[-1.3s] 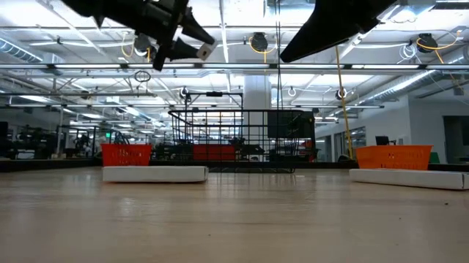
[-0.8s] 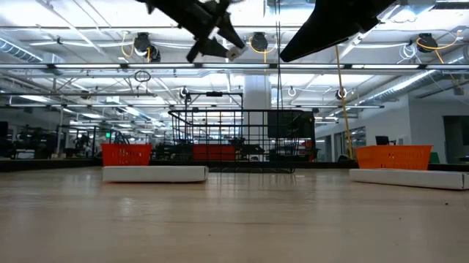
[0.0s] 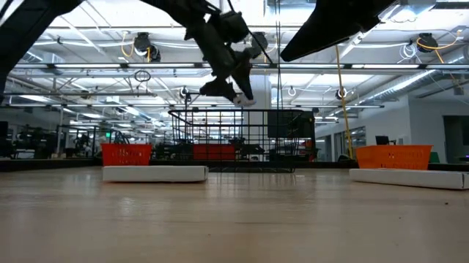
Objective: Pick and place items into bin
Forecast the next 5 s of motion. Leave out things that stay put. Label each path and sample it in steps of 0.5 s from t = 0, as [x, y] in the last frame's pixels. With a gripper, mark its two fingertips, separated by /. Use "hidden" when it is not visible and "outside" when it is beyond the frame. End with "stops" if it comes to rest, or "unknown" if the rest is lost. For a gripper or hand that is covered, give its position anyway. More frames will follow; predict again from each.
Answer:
small white charger: [244, 101] [241, 118] [239, 134] [236, 151] [236, 157] [237, 163] stops
robot's left gripper: [243, 106]/[252, 100] [236, 127]/[246, 121] [233, 148]/[243, 144] [233, 156]/[243, 151] [231, 156]/[241, 152] [225, 157]/[242, 151] [224, 127]/[238, 118] [234, 71]/[242, 61] [272, 22]/[273, 18] [286, 4]/[286, 2] outside
robot's right gripper: [282, 60]/[285, 61] [287, 36]/[289, 39] [287, 33]/[289, 37] [287, 31]/[289, 35] [286, 27]/[288, 32] [287, 26]/[289, 31] [290, 29]/[291, 33] [313, 54]/[312, 58] [368, 86]/[365, 92] [437, 86]/[435, 91] outside

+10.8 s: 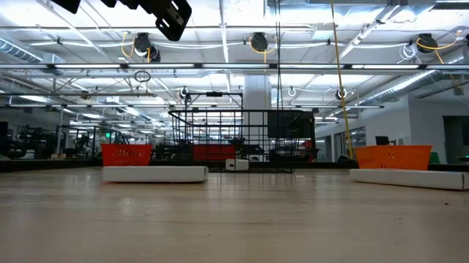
small white charger: hidden hidden [340, 78] [305, 79] [271, 80] [250, 101] [253, 128] [253, 134] [252, 139] stops
robot's right gripper: outside outside [313, 84]/[327, 92] [248, 36]/[259, 44] [243, 56]/[252, 62] [239, 102]/[248, 107] [243, 133]/[252, 136] [242, 133]/[252, 137] [243, 139]/[253, 142] stops

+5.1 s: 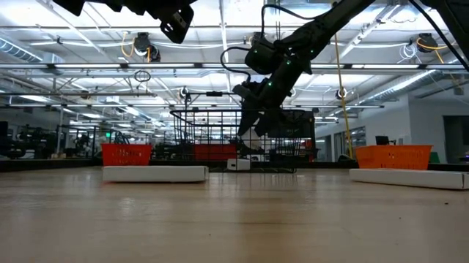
small white charger: [251, 138] [261, 149] [271, 160] [276, 163] stops
robot's left gripper: outside outside outside outside outside outside outside outside outside outside [249, 14]/[248, 10]
robot's right gripper: [241, 137]/[252, 142] [241, 137]/[251, 142] [240, 138]/[252, 143] [232, 124]/[244, 130] [227, 67]/[235, 78] outside/[233, 27] outside/[307, 42] [373, 93]/[376, 131] [402, 108]/[404, 140] [403, 100]/[403, 102] [435, 128]/[435, 128]

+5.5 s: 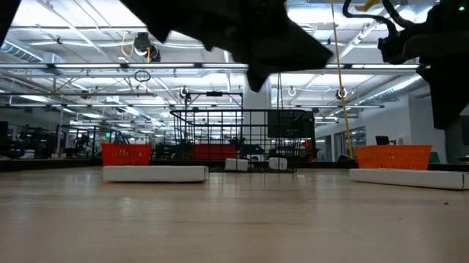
flat white cardboard box: [410, 179] [409, 179] [408, 179] [396, 179] [396, 179] [396, 179] [387, 179] [380, 178] [378, 173] [376, 168] [363, 154]
robot's left gripper: [327, 59]/[328, 56] [357, 122]/[359, 121] [343, 155]/[345, 154] [331, 174]/[333, 173] [332, 174]/[333, 173] [336, 168]/[338, 167] [334, 183]/[336, 182] [333, 188]/[334, 188] stops
robot's right gripper: [444, 131]/[444, 131] outside [451, 179]/[451, 179] [413, 172]/[413, 172] [408, 170]/[408, 170] [428, 191]/[428, 191] [403, 190]/[403, 190] [394, 186]/[394, 186] [391, 168]/[391, 168] [387, 165]/[387, 165] [364, 117]/[364, 117]

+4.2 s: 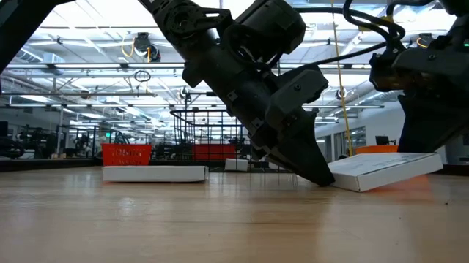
flat white cardboard box: [377, 171] [374, 167] [355, 146] stops
robot's left gripper: [329, 190]/[331, 189] [328, 191]/[330, 190] [334, 187]/[336, 187] [335, 187]/[337, 187] [336, 187]/[337, 186] [336, 187]/[337, 186] [335, 187]/[337, 186] [333, 186]/[335, 185] [323, 181]/[324, 181] [321, 161]/[323, 160] [300, 143]/[301, 141]
robot's right gripper: [390, 168]/[390, 168] [384, 159]/[384, 159] [368, 128]/[368, 128] [370, 133]/[370, 133] [368, 130]/[368, 130] [366, 129]/[366, 129] [366, 128]/[366, 128] [373, 131]/[373, 131] [391, 137]/[391, 137] [378, 90]/[378, 90] [365, 56]/[365, 56]

